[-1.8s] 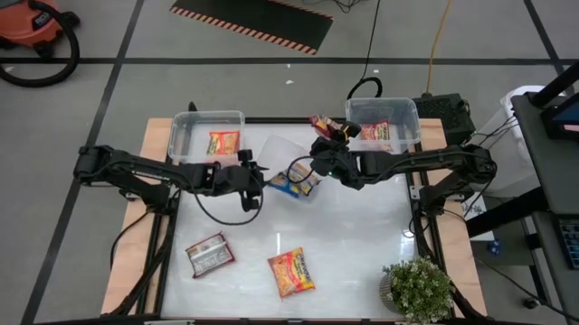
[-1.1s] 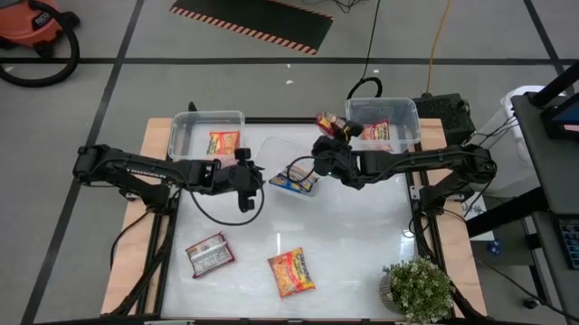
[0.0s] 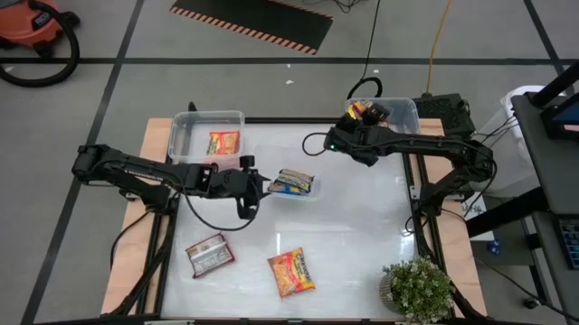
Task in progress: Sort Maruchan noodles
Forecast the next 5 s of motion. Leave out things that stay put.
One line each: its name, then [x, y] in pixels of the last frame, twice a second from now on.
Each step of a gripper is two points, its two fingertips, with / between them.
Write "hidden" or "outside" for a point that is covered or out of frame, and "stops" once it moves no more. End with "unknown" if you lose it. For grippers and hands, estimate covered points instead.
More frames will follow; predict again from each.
red Maruchan noodle packet: [362, 114] [367, 112] [366, 132] hidden [365, 135] stops
robot's left gripper: [270, 180]/[270, 192] [253, 168]/[254, 180] [248, 173]/[249, 185] [247, 178]/[247, 189] [250, 188]/[249, 200] [243, 179]/[245, 192] [243, 228]/[241, 242] [243, 246]/[240, 260] stops
robot's right gripper: [363, 113]/[368, 108] [370, 112]/[374, 106] [369, 116]/[377, 106] [357, 122]/[370, 114] [326, 164]/[338, 153] [313, 193]/[323, 180] [296, 242]/[301, 226] [295, 275]/[298, 258] [296, 292]/[298, 277] [305, 292]/[308, 278] [306, 295]/[308, 281]

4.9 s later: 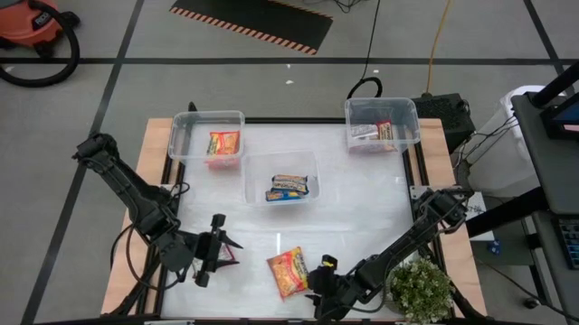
orange Maruchan noodle packet: [290, 273] [288, 273] [287, 274] [286, 273] [286, 273] [286, 273] [283, 267] [280, 254] [276, 240] [272, 215] [268, 194]
robot's left gripper: [243, 249]/[239, 262] [243, 249]/[239, 262] [243, 249]/[240, 263] [248, 251]/[244, 264] [248, 252]/[245, 265] [249, 252]/[245, 265] [249, 252]/[245, 265] [249, 252]/[245, 265] [252, 252]/[248, 265] [249, 225]/[250, 243] [259, 204]/[261, 216]
robot's right gripper: [306, 296]/[308, 282] [301, 284]/[304, 270] [311, 282]/[314, 268] [307, 279]/[310, 266] [307, 281]/[310, 268] [308, 277]/[311, 262] [305, 274]/[306, 270] [300, 265]/[300, 265] [298, 241]/[298, 240] [296, 213]/[297, 212] [288, 187]/[289, 187]

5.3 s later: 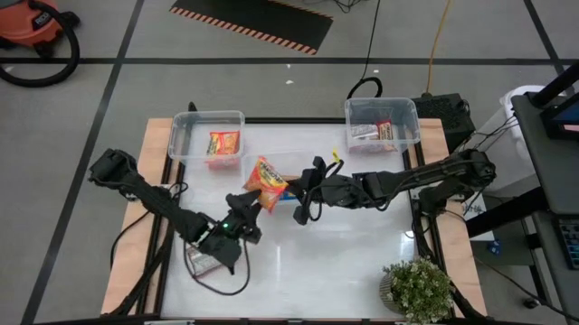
orange Maruchan noodle packet: [266, 184] [262, 193] [261, 194] [258, 193] [242, 162] [229, 135] [225, 132] [223, 131] [223, 135] [223, 139] [223, 142]
robot's left gripper: [262, 190]/[264, 200] [265, 184]/[268, 195] [268, 190]/[270, 195] [265, 189]/[267, 194] [244, 155]/[248, 162] [224, 120]/[230, 128] [221, 127]/[226, 136] [212, 123]/[217, 130] [212, 124]/[219, 133] [215, 131]/[225, 143] [210, 149]/[219, 161]
robot's right gripper: [282, 186]/[283, 186] [281, 197]/[282, 196] [282, 202]/[282, 200] [288, 199]/[291, 189] [311, 189]/[316, 178] [308, 199]/[311, 188] stops

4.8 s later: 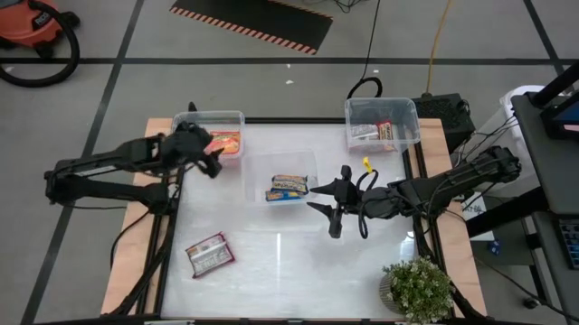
robot's left gripper: [215, 136]/[224, 148] [222, 176]/[226, 190] [227, 198]/[227, 215] [228, 198]/[227, 216] [229, 198]/[227, 216] [229, 200]/[227, 218] [218, 220]/[217, 236] [199, 235]/[200, 251] [200, 246]/[200, 262] [205, 245]/[206, 260] [210, 238]/[211, 253]
robot's right gripper: [307, 201]/[310, 190] [296, 213]/[298, 202] [271, 250]/[273, 238] [246, 274]/[247, 262] [242, 280]/[242, 268] [237, 269]/[238, 254] [236, 267]/[236, 252] [235, 266]/[234, 251] [235, 269]/[235, 254] [236, 267]/[238, 251] [238, 265]/[238, 250]

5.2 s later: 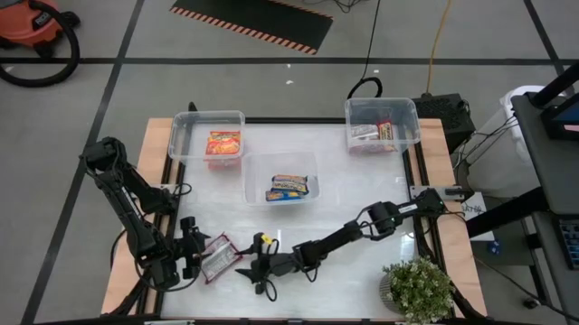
red and white noodle packet: [217, 257] [217, 257] [217, 257] [218, 258] [222, 258] [225, 257] [229, 256] [232, 254] [233, 250] [235, 246] [237, 242]
robot's left gripper: [210, 238]/[211, 253] [214, 234]/[215, 249] [215, 233]/[216, 248] [215, 233]/[216, 248] [216, 236]/[216, 253] [222, 245]/[222, 262] [226, 251]/[225, 269] [229, 251]/[228, 269] [228, 259]/[228, 276] [221, 264]/[220, 280] [221, 250]/[222, 271]
robot's right gripper: [238, 268]/[238, 253] [243, 262]/[240, 248] [244, 261]/[241, 251] [243, 255]/[243, 254] [243, 256]/[243, 255] [246, 253]/[246, 253] [248, 256]/[248, 256] [248, 250]/[248, 250] [246, 245]/[246, 245] [244, 235]/[244, 235] [244, 234]/[244, 234]

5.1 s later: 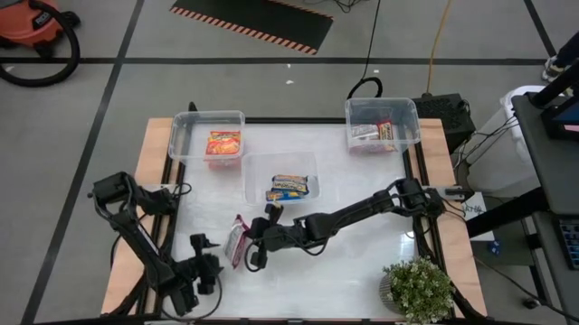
red and white noodle packet: [237, 241] [238, 237] [239, 238] [239, 239] [239, 241] [241, 241] [245, 239] [256, 229] [282, 194] [325, 129] [355, 102]
robot's left gripper: [220, 245]/[222, 267] [230, 235]/[237, 256] [229, 230]/[235, 249] [229, 239]/[231, 246] [229, 240]/[231, 248] [232, 238]/[233, 246] [240, 233]/[242, 241] [241, 222]/[245, 237] [235, 205]/[240, 224] stops
robot's right gripper: [244, 233]/[244, 233] [244, 226]/[244, 226] [250, 233]/[250, 233] [253, 238]/[253, 238] [253, 248]/[253, 235] [245, 249]/[244, 231] [248, 244]/[245, 232] [258, 229]/[257, 221] [285, 204]/[284, 195] [335, 123]/[337, 114] [362, 106]/[365, 99]

